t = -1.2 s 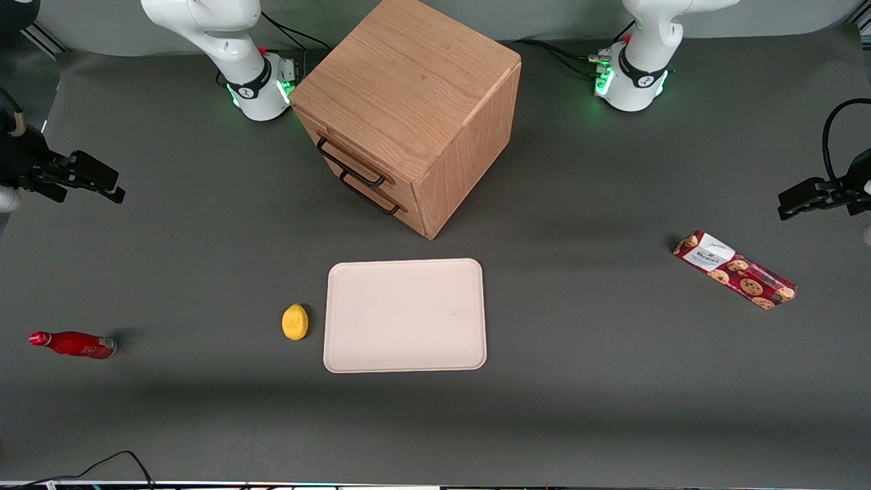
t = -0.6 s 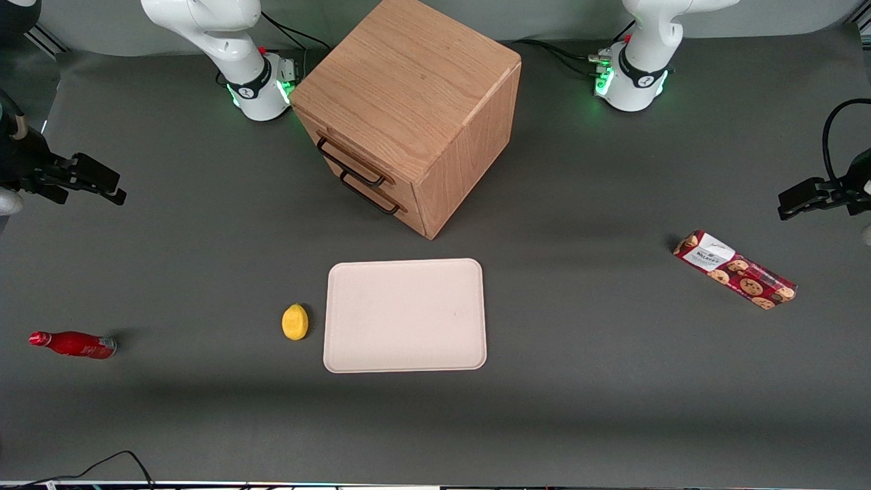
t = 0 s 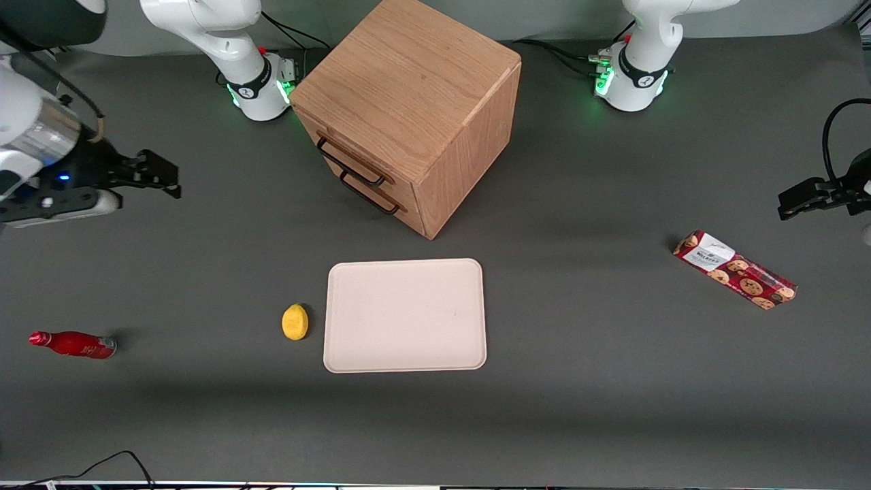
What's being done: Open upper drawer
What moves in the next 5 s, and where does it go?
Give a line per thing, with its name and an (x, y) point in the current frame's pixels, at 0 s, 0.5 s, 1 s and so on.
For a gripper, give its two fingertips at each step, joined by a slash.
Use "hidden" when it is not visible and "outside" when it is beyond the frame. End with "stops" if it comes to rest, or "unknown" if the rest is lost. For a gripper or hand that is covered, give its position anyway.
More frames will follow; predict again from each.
wooden upper drawer with black handle: (399, 113) (399, 113) (399, 113) (399, 113) (399, 113) (399, 113) (398, 114) (390, 123) (376, 138) (361, 155) (349, 169)
gripper: (124, 203)/(178, 194) (196, 201)/(240, 172) (272, 200)/(305, 165) (312, 200)/(340, 165) (326, 198)/(351, 165) (331, 201)/(356, 168) (330, 202)/(354, 169) (320, 213)/(345, 180) (305, 227)/(332, 195) (283, 242)/(312, 211) (260, 257)/(291, 227)

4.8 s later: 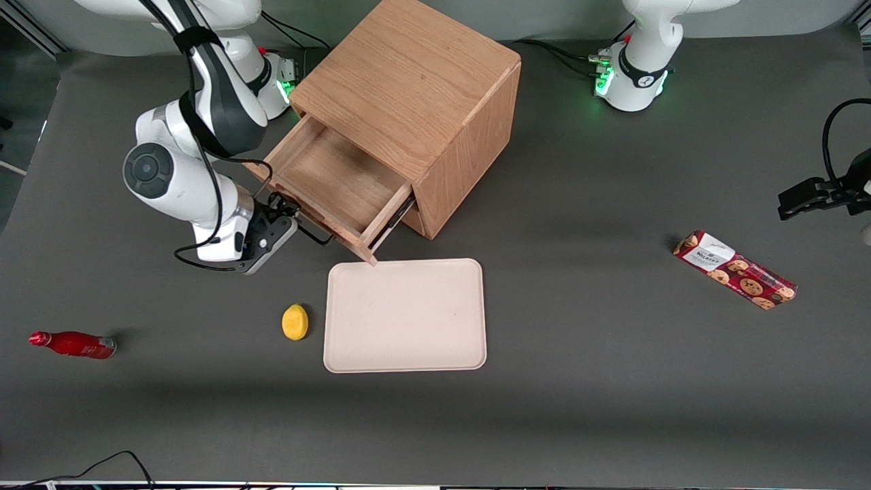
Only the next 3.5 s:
wooden upper drawer with black handle: (352, 165) (343, 175) (334, 186) (328, 192) (323, 198) stops
gripper: (267, 252)/(297, 222) (251, 262)/(283, 233) (241, 275)/(274, 246) (233, 286)/(267, 259) (228, 290)/(262, 263) (221, 291)/(256, 262) (172, 285)/(215, 257) (100, 229)/(153, 215)

